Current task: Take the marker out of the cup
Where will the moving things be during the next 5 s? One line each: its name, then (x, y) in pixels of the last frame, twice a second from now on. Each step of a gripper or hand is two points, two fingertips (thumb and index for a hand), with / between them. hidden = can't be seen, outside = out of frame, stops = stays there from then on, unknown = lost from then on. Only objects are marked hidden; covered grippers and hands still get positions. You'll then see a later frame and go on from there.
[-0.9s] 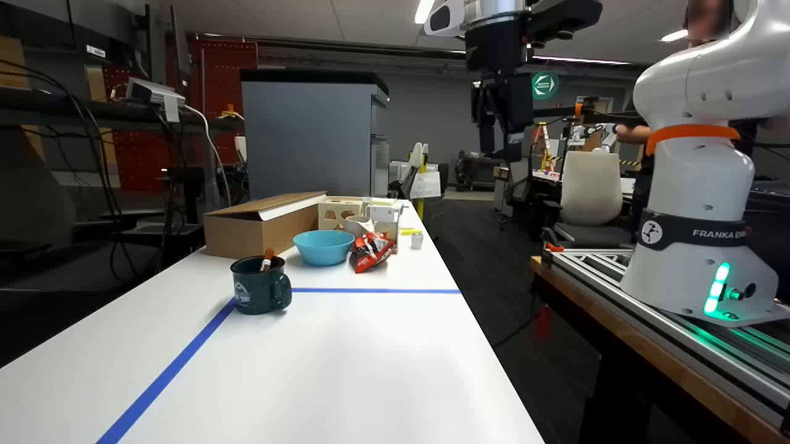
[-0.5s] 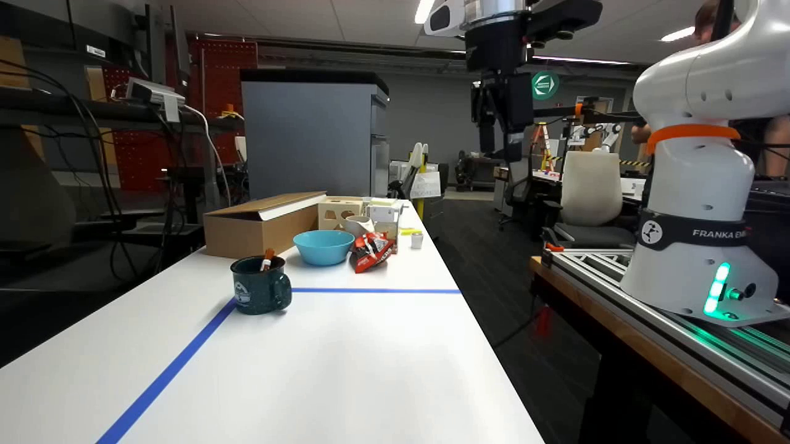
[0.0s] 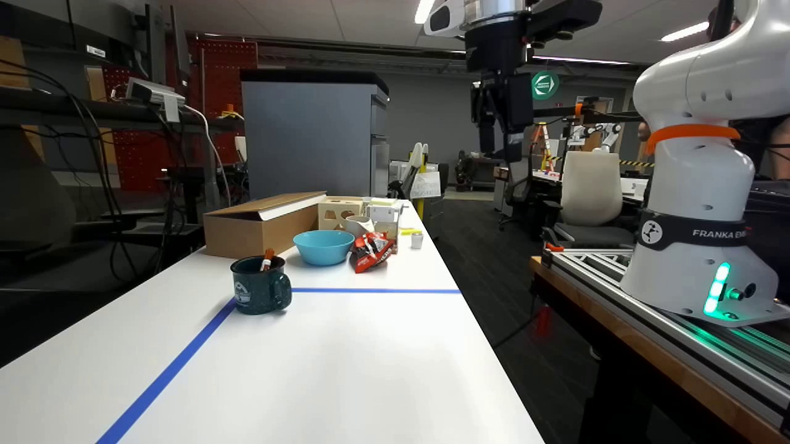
human hand: (642, 126)/(639, 132) (593, 137)/(587, 145) (648, 144)/(652, 153) (652, 157)/(657, 165) (646, 158)/(649, 165) (609, 152)/(608, 159) (578, 147)/(572, 155) (581, 152)/(574, 160) (583, 157)/(576, 165) (586, 161)/(578, 169) (589, 162)/(581, 170)
gripper: (486, 153)/(510, 162) (434, 156)/(456, 172) (376, 162)/(399, 180) (309, 180)/(336, 204) (264, 190)/(291, 217) (265, 202)/(293, 225) (262, 204)/(290, 226) (256, 207)/(287, 229) (260, 221)/(294, 239) (261, 225)/(295, 240) (239, 234)/(277, 248)

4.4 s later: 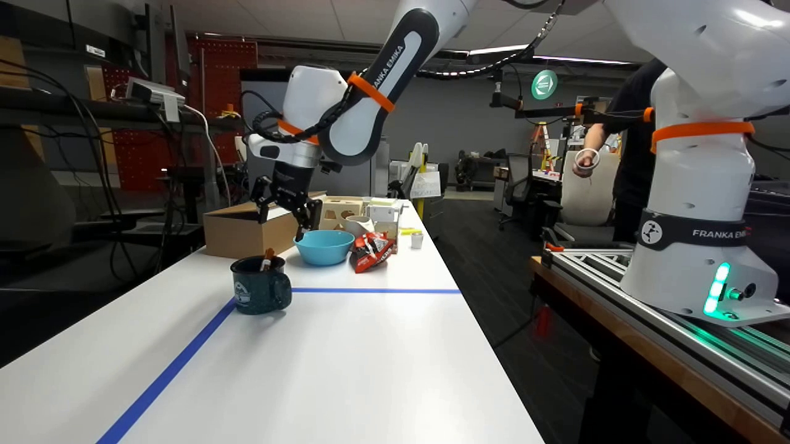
orange and white marker: (259, 277) (259, 277) (259, 277) (259, 277) (259, 277) (259, 277) (258, 276) (254, 272) (228, 243) (179, 262) (174, 334)
human hand: (585, 160)/(578, 169) (588, 162)/(580, 170) (592, 163)/(583, 171) (594, 165)/(585, 172) (593, 167)/(585, 175) (593, 170)/(584, 177) (595, 164)/(586, 171) (600, 146)/(591, 153) (628, 137)/(621, 144) (648, 153)/(643, 162) (648, 175)/(643, 185)
gripper: (263, 224)/(297, 240) (243, 232)/(280, 246) (236, 244)/(274, 258) (243, 250)/(272, 260) (253, 259)/(264, 263) (254, 267)/(268, 271) (258, 271)/(268, 275) (257, 268)/(265, 271) (234, 231)/(243, 234) (176, 237)/(188, 241) (169, 324)/(183, 327)

